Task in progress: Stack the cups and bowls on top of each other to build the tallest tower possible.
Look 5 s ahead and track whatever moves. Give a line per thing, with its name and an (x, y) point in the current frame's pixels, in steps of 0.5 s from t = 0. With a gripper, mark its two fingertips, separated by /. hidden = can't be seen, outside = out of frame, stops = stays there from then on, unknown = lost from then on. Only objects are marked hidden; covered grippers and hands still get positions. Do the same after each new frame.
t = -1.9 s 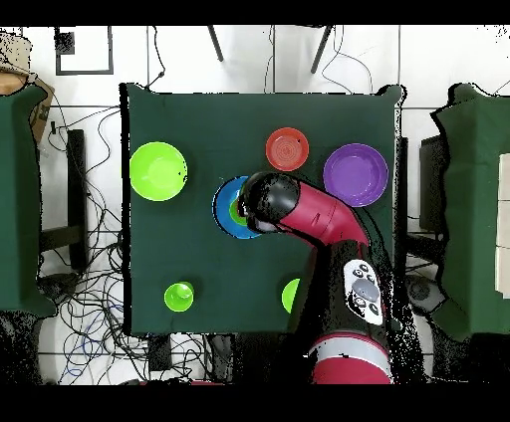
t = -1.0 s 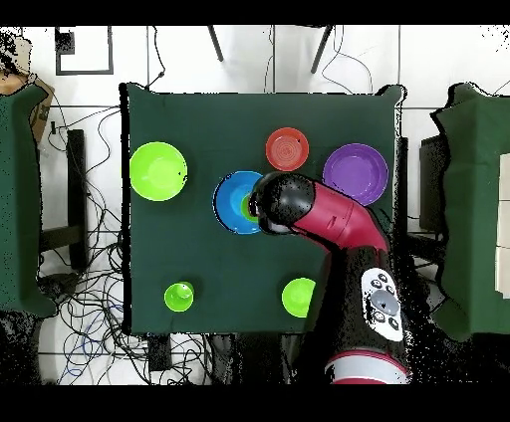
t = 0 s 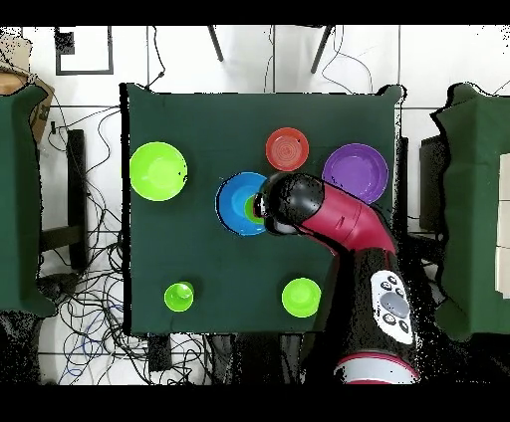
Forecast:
large blue bowl: (248, 204) (249, 205) (249, 205) (246, 204) (245, 203) (250, 206) (256, 216) hidden hidden (303, 205) (303, 205)
green cup: (261, 209) (262, 209) (261, 211) (250, 215) (249, 217) (266, 212) (272, 213) (274, 213) (304, 217) (336, 223) (353, 222)
yellow cup: hidden hidden hidden hidden hidden hidden hidden (258, 208) (263, 218) (266, 224) (266, 224)
gripper: (278, 207)/(278, 207) (279, 207)/(279, 207) (278, 210)/(278, 210) (270, 217)/(270, 217) (271, 216)/(271, 216) (288, 214)/(288, 214) (294, 214)/(294, 214) (290, 214)/(290, 214) (298, 215)/(298, 215) (357, 224)/(357, 224) (376, 227)/(376, 227)

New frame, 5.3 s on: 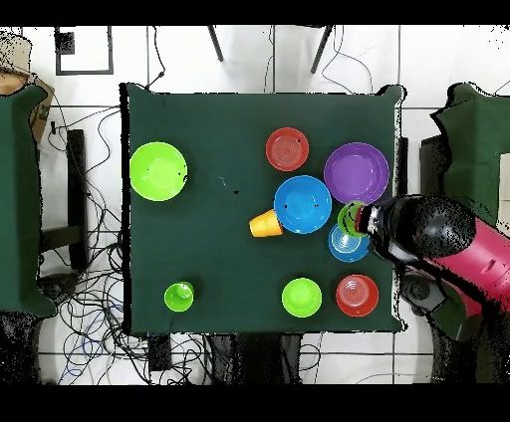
large blue bowl: (303, 205) (303, 205) (303, 205) (303, 205) (303, 205) (303, 205) (303, 205) (304, 209) (306, 217) (305, 216) (303, 213)
green cup: (355, 219) (357, 212) (350, 211) (337, 220) (327, 223) (318, 224) (316, 225) (303, 239) (302, 243) (307, 244) (309, 242)
gripper: (378, 223)/(378, 223) (379, 215)/(379, 215) (373, 213)/(373, 213) (357, 222)/(357, 222) (339, 226)/(339, 226) (336, 224)/(336, 224) (332, 226)/(332, 226) (319, 238)/(319, 238) (318, 243)/(318, 243) (323, 245)/(323, 245) (327, 241)/(327, 241)

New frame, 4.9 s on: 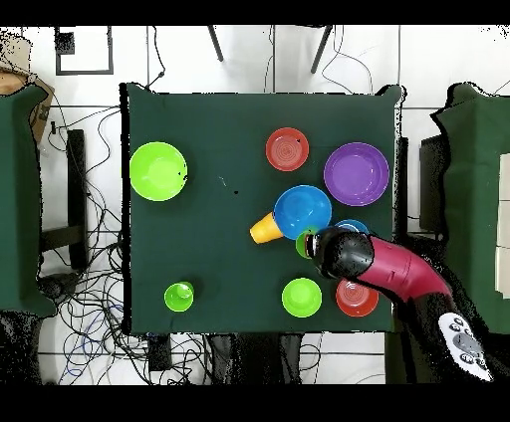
green cup: (310, 244) (304, 237) (303, 229) (304, 226) (302, 224) (299, 222) (297, 222) (297, 221) (297, 217) (295, 209) (296, 203)
yellow cup: (267, 229) (266, 226) (267, 226) (268, 229) (269, 231) (270, 233) (271, 237) (272, 239) stops
gripper: (327, 242)/(327, 242) (320, 233)/(320, 233) (320, 226)/(320, 226) (321, 224)/(321, 224) (319, 222)/(319, 222) (314, 221)/(314, 221) (312, 221)/(312, 221) (312, 220)/(312, 220) (313, 214)/(313, 214) (311, 205)/(311, 205) (313, 201)/(313, 201)

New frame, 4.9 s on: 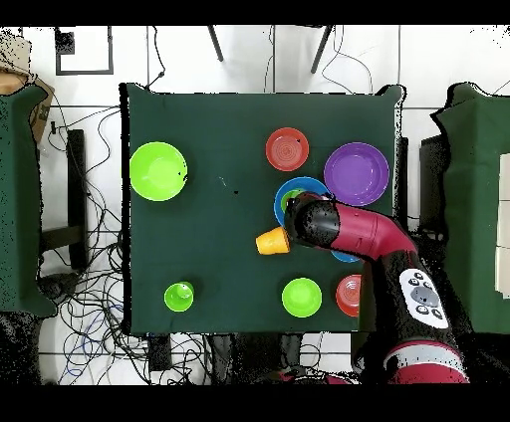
large blue bowl: (303, 205) (303, 205) (303, 205) (303, 205) (303, 205) (303, 205) (300, 207) (296, 208) (293, 209) (287, 209) (285, 209)
green cup: (296, 203) (296, 204) (294, 208) (294, 212) (294, 213) (293, 213) (288, 214) (282, 214) (277, 209) (271, 209) (271, 211)
gripper: (313, 201)/(313, 201) (313, 201)/(313, 201) (310, 206)/(310, 206) (311, 211)/(311, 211) (311, 212)/(311, 212) (309, 212)/(309, 212) (304, 212)/(304, 212) (292, 213)/(298, 212) (280, 214)/(294, 210) (273, 216)/(287, 211) (273, 221)/(287, 217)

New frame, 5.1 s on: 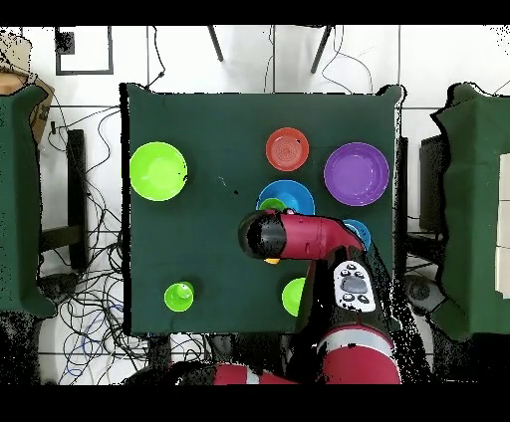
gripper: (274, 221)/(289, 216) (306, 219)/(322, 216) (327, 222)/(343, 221) (322, 221)/(337, 219) (330, 216)/(346, 215) (350, 213)/(367, 213) (359, 213)/(377, 213) (353, 209)/(371, 208) (341, 208)/(359, 207) (338, 205)/(355, 204) (341, 203)/(358, 202)

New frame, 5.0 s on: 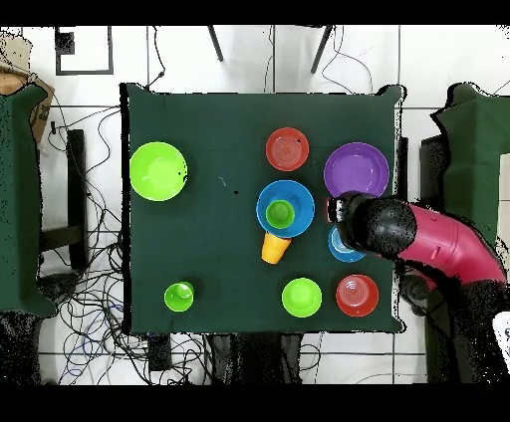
gripper: (341, 203)/(358, 202) (341, 201)/(359, 200) (341, 201)/(359, 200) (341, 201)/(358, 200) (342, 200)/(359, 199) (338, 187)/(356, 186) (322, 183)/(339, 181) (312, 191)/(328, 189) (307, 194)/(322, 192) (305, 195)/(320, 193) (304, 187)/(319, 184)

